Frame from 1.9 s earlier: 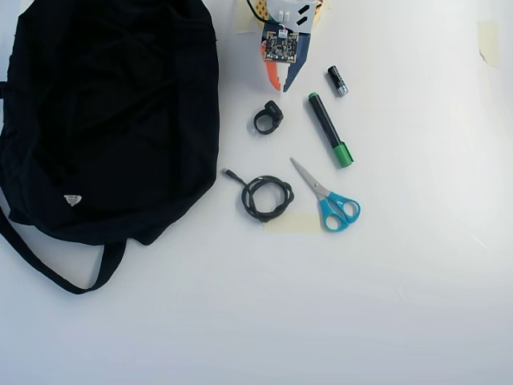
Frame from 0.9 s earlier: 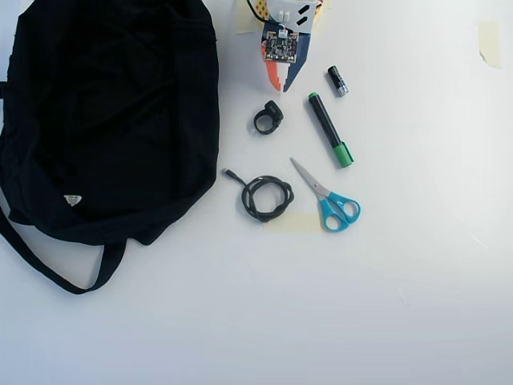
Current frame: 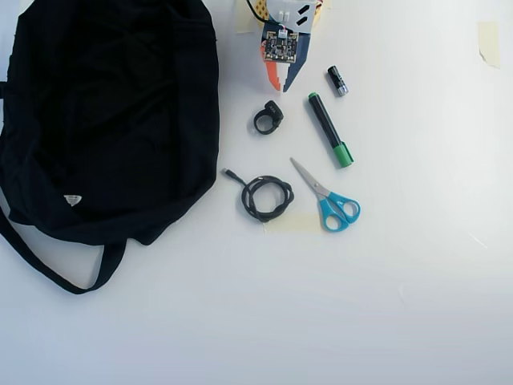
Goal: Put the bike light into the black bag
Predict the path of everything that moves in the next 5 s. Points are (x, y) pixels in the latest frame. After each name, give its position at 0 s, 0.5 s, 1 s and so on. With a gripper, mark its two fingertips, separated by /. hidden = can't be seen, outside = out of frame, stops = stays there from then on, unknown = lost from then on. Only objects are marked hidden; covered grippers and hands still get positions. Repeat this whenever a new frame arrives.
robot gripper with orange and blue fingers: (279, 90)/(285, 91) (296, 116)/(303, 117) (313, 142)/(321, 143) (338, 226)/(349, 228) (337, 239)/(347, 241) (314, 201)/(323, 202) (304, 138)/(311, 137) (297, 108)/(303, 105) (275, 108)/(282, 105) (254, 120)/(266, 111) (240, 131)/(265, 111)

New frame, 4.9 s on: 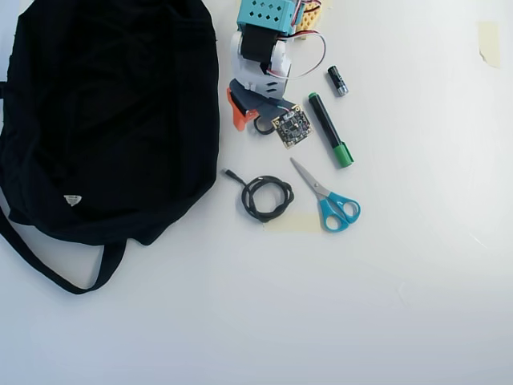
black bike light with ring strap: (269, 118) (269, 118) hidden hidden hidden hidden (279, 116) (278, 111) (235, 101) (192, 92) (138, 75)
robot gripper with orange and blue fingers: (241, 130)/(265, 111) (233, 133)/(265, 111) (237, 138)/(268, 116) (244, 140)/(270, 120) (262, 126)/(271, 120) (266, 125)/(272, 121) (266, 123)/(273, 120) (261, 118)/(268, 116) (215, 101)/(222, 101) (169, 84)/(177, 85) (117, 61)/(124, 64)

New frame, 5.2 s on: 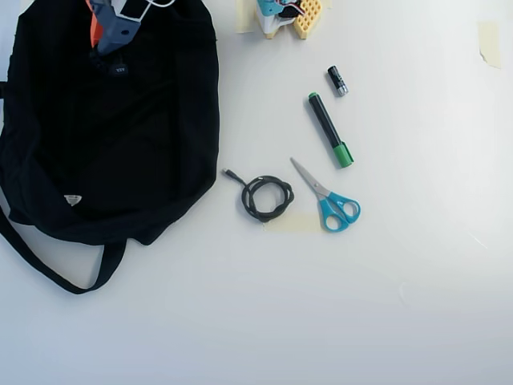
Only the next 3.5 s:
black bike light with ring strap: (111, 64) (99, 75) stops
robot gripper with orange and blue fingers: (94, 47)/(99, 53) (126, 70)/(151, 90) (269, 111)/(275, 114) (286, 101)/(292, 102) (289, 93)/(294, 95) stops

